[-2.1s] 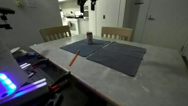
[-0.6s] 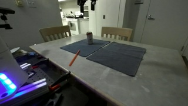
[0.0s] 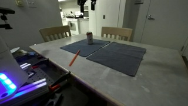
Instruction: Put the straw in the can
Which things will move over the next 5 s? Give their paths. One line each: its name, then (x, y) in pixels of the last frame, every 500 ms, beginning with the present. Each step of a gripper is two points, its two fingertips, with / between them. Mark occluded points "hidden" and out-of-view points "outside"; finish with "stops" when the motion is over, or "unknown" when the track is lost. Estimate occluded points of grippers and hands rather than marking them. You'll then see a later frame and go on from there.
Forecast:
gripper: (93, 10)/(83, 12) (93, 11)/(83, 13) (95, 16)/(84, 17) (93, 21)/(83, 22) (92, 23)/(81, 23) (90, 25)/(80, 25) (88, 30)/(78, 29) (86, 33)/(76, 32) (86, 38)/(76, 38) (88, 43)/(78, 42) (88, 47)/(79, 45)

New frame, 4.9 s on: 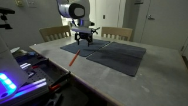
orange straw: (74, 58) (74, 58) (74, 58) (74, 58) (74, 58) (74, 58) (75, 58) (72, 58) (69, 57) (67, 55) (67, 51)
gripper: (88, 46)/(79, 45) (84, 50)/(75, 47) (84, 50)/(75, 48) (85, 50)/(75, 49) (84, 50)/(74, 50) (84, 51)/(74, 51) (81, 51)/(77, 51) (79, 51)/(78, 51) (76, 51)/(75, 51) (76, 50)/(75, 50) (77, 46)/(76, 45)

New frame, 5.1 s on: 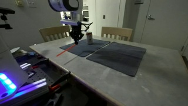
orange straw: (67, 50) (67, 47) (69, 47) (75, 40) (79, 36) (81, 33) (83, 30) (86, 25) (88, 19) (86, 11) (84, 6)
gripper: (77, 44)/(76, 44) (78, 41)/(77, 41) (79, 40)/(78, 40) (83, 34)/(82, 34) (85, 25)/(84, 25) (85, 21)/(84, 21) (85, 20)/(85, 20) (86, 15)/(85, 15) (87, 9)/(86, 9) outside outside

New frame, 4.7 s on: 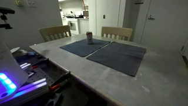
orange straw: (84, 6) (84, 6) (85, 6) (87, 8) (89, 11) (91, 14) (92, 18) (93, 21) (93, 23) (92, 23) (91, 22)
gripper: outside outside outside outside outside (94, 2)/(93, 2) (95, 8)/(94, 8) (97, 10)/(97, 10) (97, 14)/(96, 13) (95, 13)/(95, 13) (95, 12)/(94, 11)

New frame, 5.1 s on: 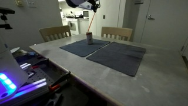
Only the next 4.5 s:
orange straw: (91, 22) (93, 21) (94, 21) (94, 22) (93, 24) (93, 24) (95, 27) (96, 27) (95, 27) (94, 26)
gripper: (95, 11)/(94, 11) (97, 11)/(96, 11) (98, 9)/(97, 9) (97, 11)/(97, 11) (97, 13)/(96, 13) (97, 14)/(96, 14) (98, 14)/(95, 13) (99, 14)/(93, 12) (99, 13)/(92, 11) (101, 10)/(93, 9)

